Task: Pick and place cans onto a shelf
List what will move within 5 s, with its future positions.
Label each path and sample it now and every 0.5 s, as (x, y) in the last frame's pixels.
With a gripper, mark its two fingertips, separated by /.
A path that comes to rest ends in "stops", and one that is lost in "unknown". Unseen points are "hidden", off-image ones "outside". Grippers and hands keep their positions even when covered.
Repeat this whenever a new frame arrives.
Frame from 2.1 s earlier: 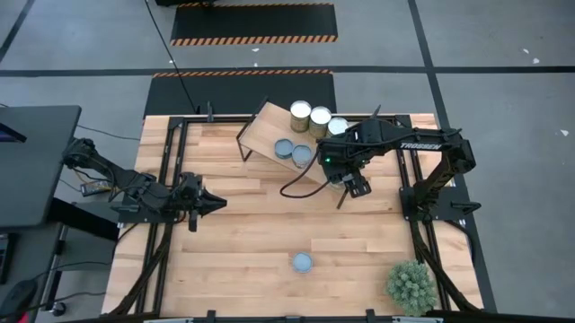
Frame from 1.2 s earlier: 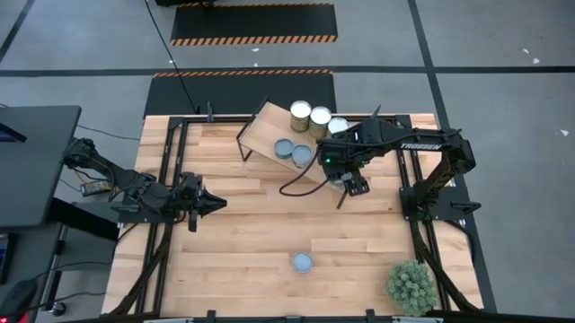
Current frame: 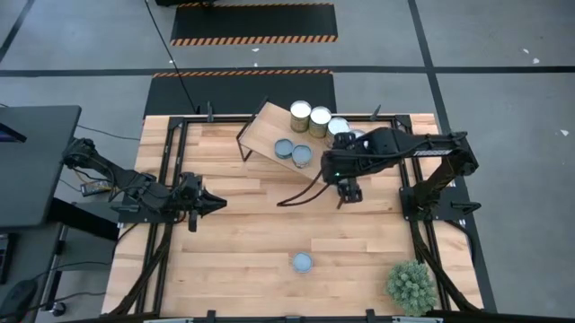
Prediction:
robot's right gripper: (337, 184)/(335, 159) (298, 213)/(299, 186) (280, 253)/(280, 226) (279, 272)/(281, 246) (290, 272)/(301, 248) (294, 267)/(310, 247) (292, 271)/(309, 252) (296, 273)/(311, 255) (296, 269)/(308, 254) (302, 260)/(305, 242) (305, 243)/(304, 224)

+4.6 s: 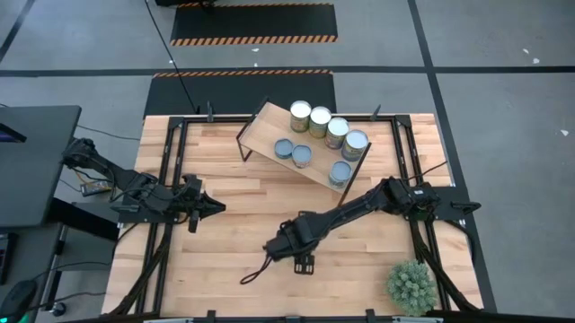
robot's right gripper: (304, 256)/(306, 237) (304, 239)/(303, 219) (308, 206)/(309, 187) (306, 189)/(309, 170) (313, 188)/(311, 169) (313, 182)/(311, 164) (313, 180)/(311, 162) (314, 177)/(312, 159) (314, 177)/(313, 158) (316, 178)/(319, 161) (318, 177)/(321, 160)

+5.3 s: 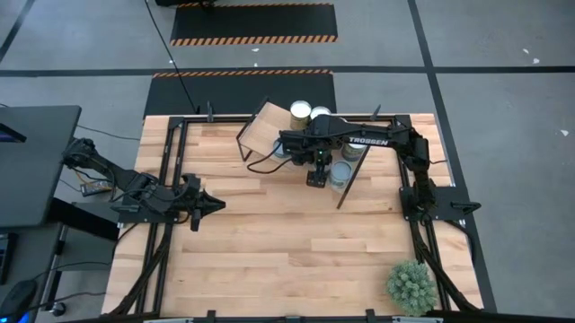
robot's left gripper: (226, 204)/(226, 206) (226, 204)/(226, 206) (226, 204)/(226, 206) (226, 204)/(226, 206) (220, 200)/(220, 202) (209, 180)/(209, 182) (201, 161)/(200, 162) (200, 160)/(201, 161) (201, 162)/(202, 163) (201, 164)/(202, 165) (203, 166)/(203, 167)
robot's right gripper: (318, 177)/(322, 157) (317, 176)/(323, 154) (319, 172)/(326, 150) (310, 171)/(320, 150) (308, 184)/(320, 163) (326, 184)/(339, 168) (342, 173)/(351, 161) (352, 169)/(358, 159) (356, 166)/(360, 158) (361, 166)/(362, 161) (366, 167)/(365, 162)

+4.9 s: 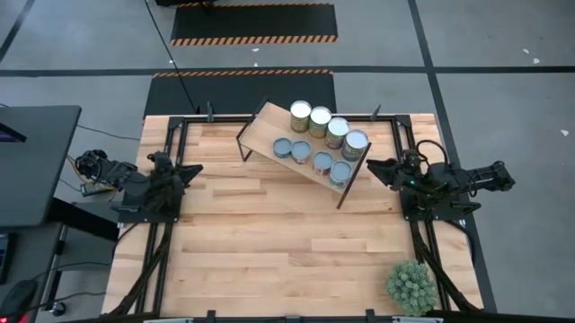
robot's left gripper: (202, 166)/(203, 167) (203, 168)/(204, 169) (195, 157)/(196, 159) (213, 183)/(212, 186) (218, 188)/(218, 191) (222, 192)/(222, 195) stops
robot's right gripper: (366, 164)/(366, 159) (363, 195)/(360, 190) (361, 186)/(361, 186) stops

